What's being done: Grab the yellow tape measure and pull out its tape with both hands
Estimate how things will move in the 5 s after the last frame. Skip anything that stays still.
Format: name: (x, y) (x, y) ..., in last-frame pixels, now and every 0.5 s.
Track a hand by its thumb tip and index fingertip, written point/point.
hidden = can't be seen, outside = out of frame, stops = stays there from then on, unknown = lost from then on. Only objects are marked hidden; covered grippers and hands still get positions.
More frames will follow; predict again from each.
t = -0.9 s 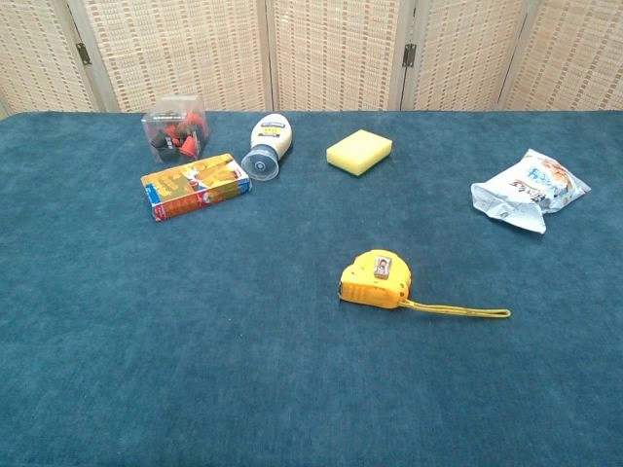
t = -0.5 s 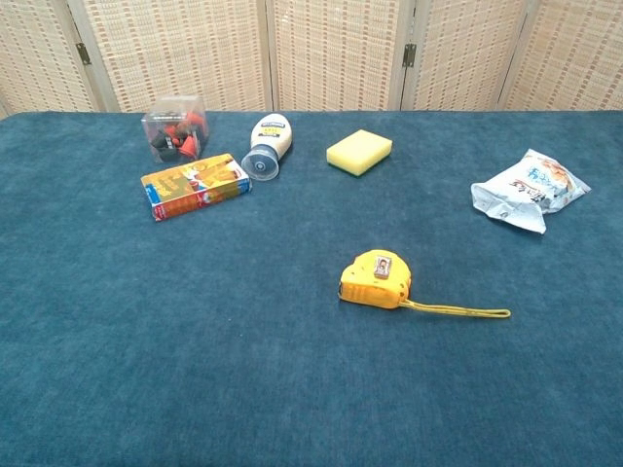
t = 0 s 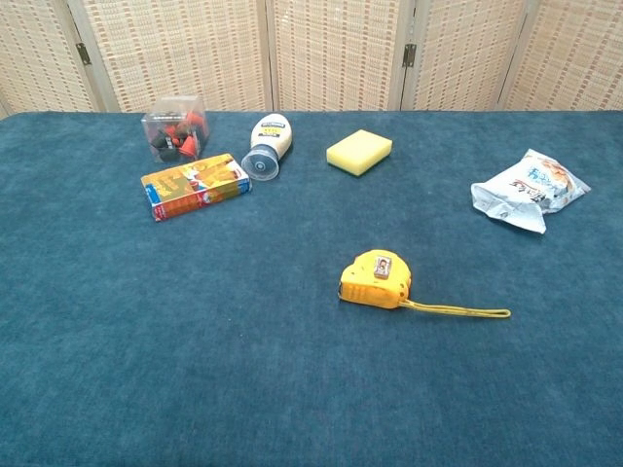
yellow tape measure: (377, 279) (377, 279) (377, 279) (377, 279) (374, 273) (372, 270) (372, 271) (369, 256) (369, 191) (318, 146) (257, 144)
left robot hand: outside outside outside outside outside outside outside outside (4, 154)/(40, 46) (55, 143)/(77, 43) (116, 140)/(119, 52)
right robot hand: outside (598, 269)/(538, 143) (428, 289)/(373, 186) (386, 299)/(333, 205) (388, 296)/(334, 209) (384, 294)/(333, 224) (380, 295)/(341, 246) (376, 283)/(342, 237) (374, 221)/(346, 169) (323, 177)/(301, 123) (261, 175)/(244, 119)

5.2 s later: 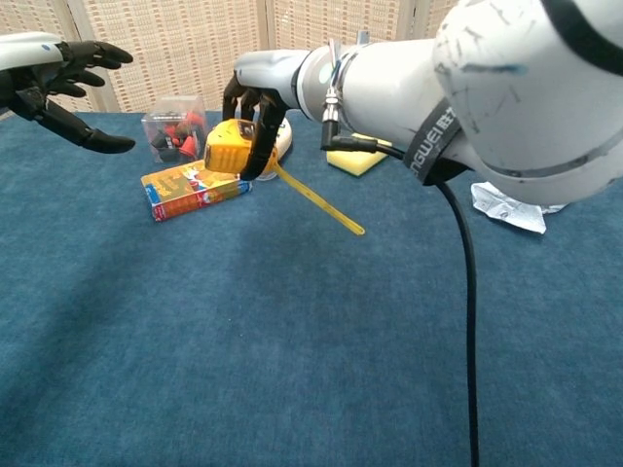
yellow tape measure: (239, 147) (223, 146) (207, 148) (203, 147) (202, 144) (203, 140) (208, 138) (214, 131) (220, 127) (239, 118) (293, 107)
left robot hand: (133, 144)/(131, 59) (165, 146)/(158, 67) (178, 149)/(168, 71) (180, 150)/(170, 74) (178, 149)/(167, 76) (172, 144)/(162, 75) (157, 133)/(152, 73) (153, 125)/(162, 100) (147, 119)/(155, 108) (135, 110)/(143, 101) (102, 103)/(112, 94)
right robot hand: (241, 177)/(227, 122) (223, 174)/(216, 121) (206, 176)/(204, 122) (202, 176)/(200, 122) (200, 173)/(198, 119) (203, 169)/(202, 116) (210, 167)/(208, 113) (218, 159)/(215, 107) (224, 155)/(223, 103) (247, 146)/(244, 94) (305, 135)/(298, 83)

